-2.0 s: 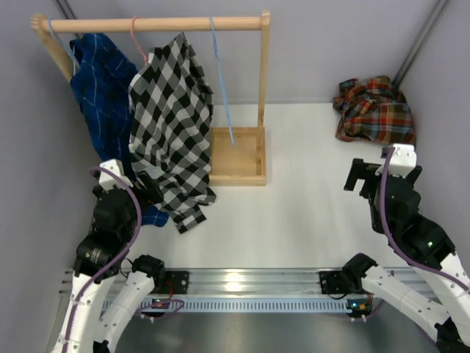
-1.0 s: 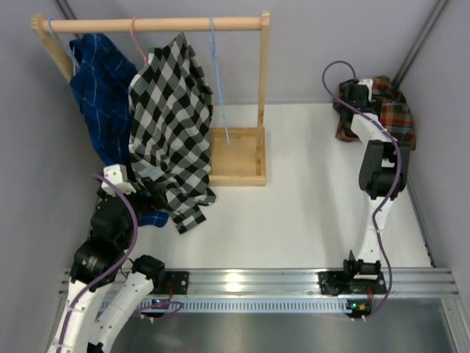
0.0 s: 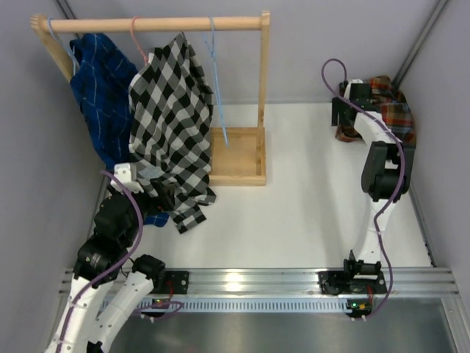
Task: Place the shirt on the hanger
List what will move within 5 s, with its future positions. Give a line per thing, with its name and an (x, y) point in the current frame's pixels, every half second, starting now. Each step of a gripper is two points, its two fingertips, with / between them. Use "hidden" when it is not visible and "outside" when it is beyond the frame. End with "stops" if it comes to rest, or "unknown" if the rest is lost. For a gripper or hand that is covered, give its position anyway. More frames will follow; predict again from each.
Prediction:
red plaid shirt: (375, 112) (370, 119) (339, 159) (300, 202) (294, 219) (292, 224) (292, 224) (293, 223) (295, 220) (299, 213) (327, 207)
robot's left gripper: (146, 188)/(173, 185) (149, 188)/(176, 186) (167, 184)/(192, 188) (218, 183)/(225, 198) (209, 190)/(227, 190) (176, 182)/(199, 180) (191, 192)/(214, 193) (227, 206)/(246, 206) (253, 213)/(253, 213) (257, 161)/(257, 161) (286, 140)/(286, 140)
robot's right gripper: (335, 123)/(353, 122) (325, 140)/(325, 139) (277, 177)/(278, 177) (290, 183)/(290, 183) (307, 180)/(332, 179) (266, 192)/(281, 186) (281, 183)/(282, 183) (295, 180)/(295, 180) (300, 180)/(301, 180) (329, 124)/(329, 124) (362, 145)/(362, 145)

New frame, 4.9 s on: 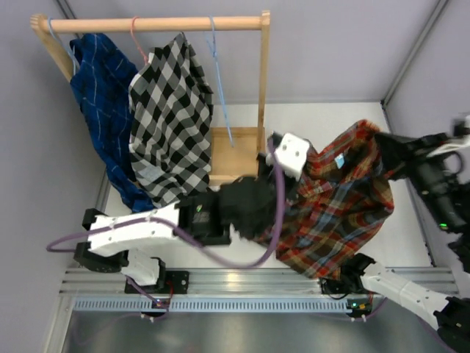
red plaid shirt: (331, 204) (301, 227) (300, 229) (299, 228) (301, 224) (300, 224) (300, 224) (300, 224) (300, 225) (295, 226) (295, 227)
robot's left gripper: (296, 151)/(296, 151) (267, 198)/(267, 198) (273, 202)/(273, 202) (264, 194)/(265, 195) (258, 198)/(283, 206) (264, 193)/(279, 196) (262, 191)/(279, 194) (265, 186)/(278, 189) (267, 192)/(267, 192) (258, 197)/(258, 197) (256, 209)/(256, 209)
robot's right gripper: (376, 131)/(376, 131) (333, 193)/(335, 192) (291, 196)/(306, 186) (279, 193)/(279, 193) (290, 172)/(290, 172) (287, 175)/(288, 175) (287, 177)/(287, 177) (284, 178)/(284, 177) (278, 182)/(278, 181) (271, 173)/(284, 166) (239, 121)/(255, 112)

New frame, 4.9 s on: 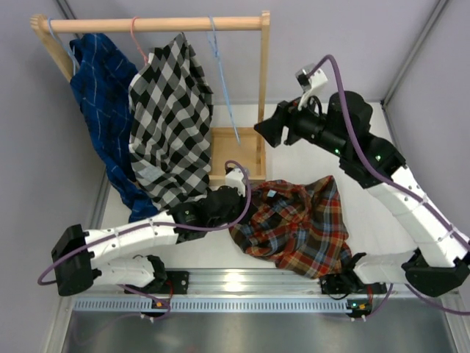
red plaid shirt: (295, 227) (295, 227) (295, 227) (295, 227) (295, 226) (291, 223) (289, 221) (288, 221) (258, 212) (239, 192) (234, 196)
light blue wire hanger: (223, 79) (223, 79) (222, 78) (225, 71) (235, 77) (288, 145) (298, 193) (291, 198) (276, 176) (308, 155) (295, 178)
robot's left gripper: (256, 209)/(256, 209) (255, 210)/(255, 210) (254, 210)/(254, 210) (254, 209)/(254, 209) (250, 207)/(250, 207) (245, 188)/(245, 188) (246, 184)/(247, 184) (254, 191)/(254, 191) (256, 174)/(256, 174) (251, 135)/(252, 135) (252, 161)/(252, 161)
robot's right gripper: (254, 127)/(270, 118) (220, 114)/(234, 107) (232, 111)/(233, 111) (235, 99)/(235, 98) (247, 97)/(247, 96) (308, 167)/(308, 167) (319, 222)/(319, 222) (312, 218)/(313, 218) (299, 203)/(299, 203) (329, 171)/(329, 170) (316, 210)/(317, 210)

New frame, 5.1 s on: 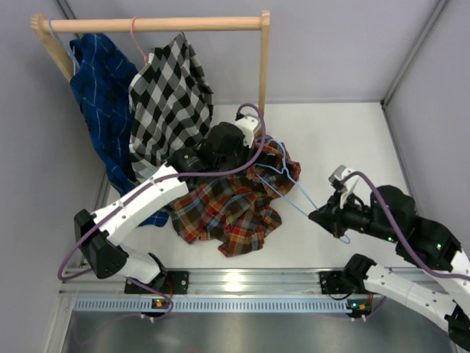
red plaid shirt: (234, 199) (232, 202) (230, 203) (229, 201) (229, 199) (230, 200) (229, 205) stops
light blue wire hanger: (289, 185) (270, 176) (261, 170) (258, 167) (263, 170) (272, 178) (269, 186) (267, 189) (267, 190) (269, 183) (254, 159)
robot's left gripper: (251, 163)/(251, 163) (240, 171)/(240, 171) (246, 176)/(246, 176) (247, 161)/(250, 162) (219, 140)/(243, 162) (256, 135)/(261, 169) (259, 153)/(254, 184) (257, 168)/(253, 189) (255, 182)/(254, 185) (254, 175)/(254, 176) (242, 160)/(242, 160)
robot's right gripper: (309, 215)/(309, 214) (289, 195)/(289, 194) (273, 182)/(273, 182) (268, 186)/(268, 186) (274, 188)/(274, 188) (286, 197)/(286, 196) (286, 206)/(286, 206) (285, 207)/(285, 207) (285, 211)/(285, 210) (292, 211)/(305, 181) (284, 206)/(293, 204)

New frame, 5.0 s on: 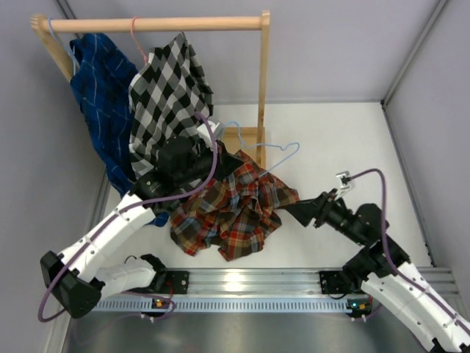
red plaid shirt: (231, 207) (230, 207) (230, 207) (232, 207) (233, 207) (236, 200) (246, 185) (252, 191) (260, 213) (274, 227) (280, 220)
light blue wire hanger: (254, 160) (256, 158) (256, 159) (256, 165) (255, 170) (252, 165) (264, 132) (266, 147) (283, 188) (292, 209) (312, 202)
robot's left gripper: (242, 161)/(243, 161) (244, 160)/(245, 160) (243, 160)/(243, 161) (237, 170)/(237, 171) (233, 182)/(234, 183) (234, 177)/(235, 178) (250, 129)/(251, 129) (251, 146)/(252, 147) (267, 184)/(267, 185) (277, 204)/(276, 205) (251, 139)/(265, 169)
robot's right gripper: (286, 205)/(295, 202) (266, 206)/(272, 209) (271, 200)/(271, 200) (298, 164)/(299, 164) (300, 152)/(300, 152) (295, 140)/(296, 139) (291, 131)/(292, 131) (277, 178)/(288, 174) (301, 189)/(313, 165) (272, 183)/(273, 182) (300, 169)/(300, 168)

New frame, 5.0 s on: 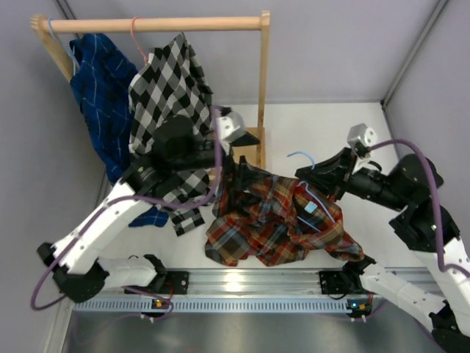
red plaid shirt: (279, 220) (287, 216) (291, 209) (291, 205) (291, 215) (291, 220) (289, 221) (284, 220) (282, 219) (284, 213) (282, 181)
light blue wire hanger: (311, 202) (326, 200) (344, 193) (337, 180) (328, 189) (324, 196) (322, 195) (313, 192) (308, 191) (315, 181) (314, 131)
robot's left gripper: (259, 142)/(270, 173) (227, 153)/(249, 169) (229, 141)/(229, 141) (233, 129)/(257, 142) (280, 138)/(274, 176) (295, 170)/(284, 194) (292, 186)/(292, 187) (279, 180)/(279, 181) (276, 185)/(275, 186) (279, 169)/(274, 182) (203, 101)/(231, 120)
robot's right gripper: (296, 170)/(296, 170) (321, 162)/(321, 161) (354, 165)/(354, 164) (345, 144)/(346, 143) (326, 166)/(326, 165) (320, 175)/(320, 174) (317, 173)/(319, 169) (356, 218)/(370, 201) (329, 228)/(337, 210) (330, 215)/(330, 215) (328, 186)/(328, 185)

